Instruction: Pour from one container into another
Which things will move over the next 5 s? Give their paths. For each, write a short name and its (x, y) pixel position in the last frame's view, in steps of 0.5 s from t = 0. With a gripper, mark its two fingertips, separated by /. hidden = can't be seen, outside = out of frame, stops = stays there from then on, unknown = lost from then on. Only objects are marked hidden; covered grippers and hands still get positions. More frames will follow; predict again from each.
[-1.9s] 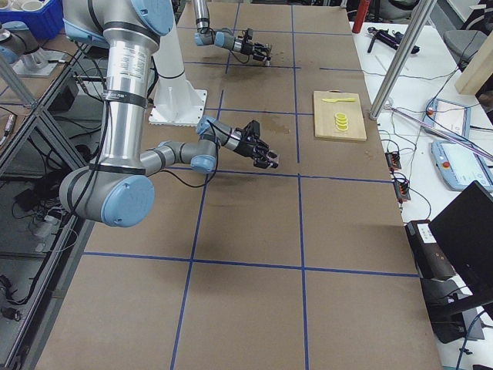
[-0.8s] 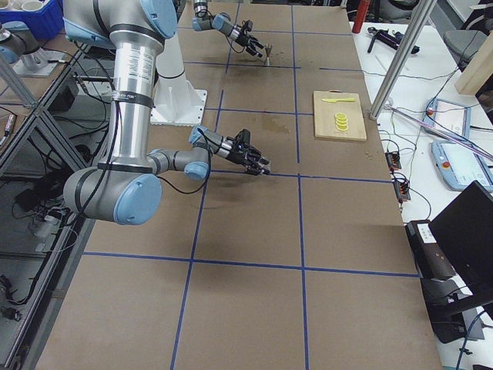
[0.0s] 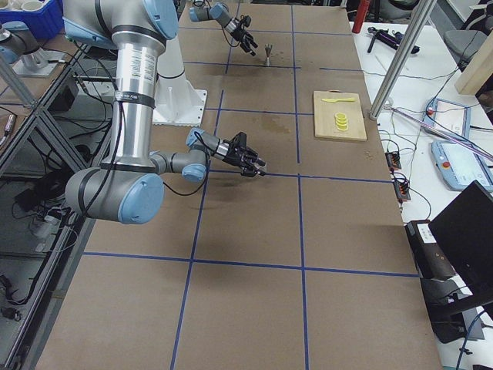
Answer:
small clear glass cup: (260, 167) (258, 169) (256, 173) (253, 176) stops
robot's left gripper: (255, 50)/(252, 57) (254, 47)/(251, 54) (254, 46)/(251, 53) (254, 46)/(251, 53) (254, 46)/(251, 53) (254, 45)/(251, 52) (255, 44)/(252, 51) (255, 44)/(252, 51) (256, 43)/(252, 50) (256, 38)/(251, 44) (257, 30)/(253, 35)
robot's right gripper: (265, 166)/(264, 174) (260, 167)/(260, 175) (259, 168)/(259, 177) (259, 170)/(258, 179) (258, 168)/(258, 180) (257, 165)/(256, 181) (257, 164)/(257, 180) (257, 164)/(256, 181) (256, 165)/(255, 182) (246, 165)/(246, 182) (235, 163)/(236, 181)

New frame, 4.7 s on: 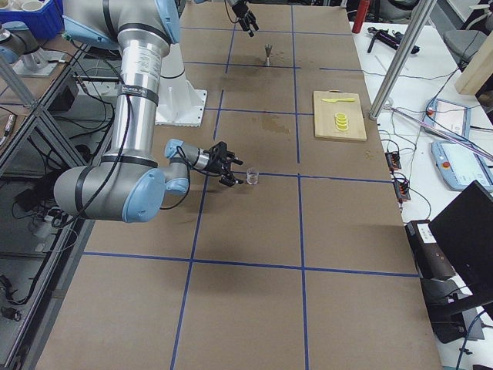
robot's left gripper: (256, 32)/(252, 38) (258, 29)/(253, 34) (264, 23)/(258, 29) (273, 23)/(267, 29) (283, 22)/(276, 27) (296, 14)/(290, 21) outside/(299, 7) (285, 4)/(281, 9) (282, 5)/(278, 10) outside/(281, 5) outside
robot's right gripper: (240, 165)/(241, 182) (230, 157)/(231, 175) (227, 137)/(229, 156) (244, 132)/(245, 150) (267, 145)/(270, 162) (273, 180)/(281, 199) (270, 199)/(279, 220) (268, 203)/(275, 227) (270, 221)/(274, 247) (271, 234)/(273, 261) (272, 234)/(274, 262)

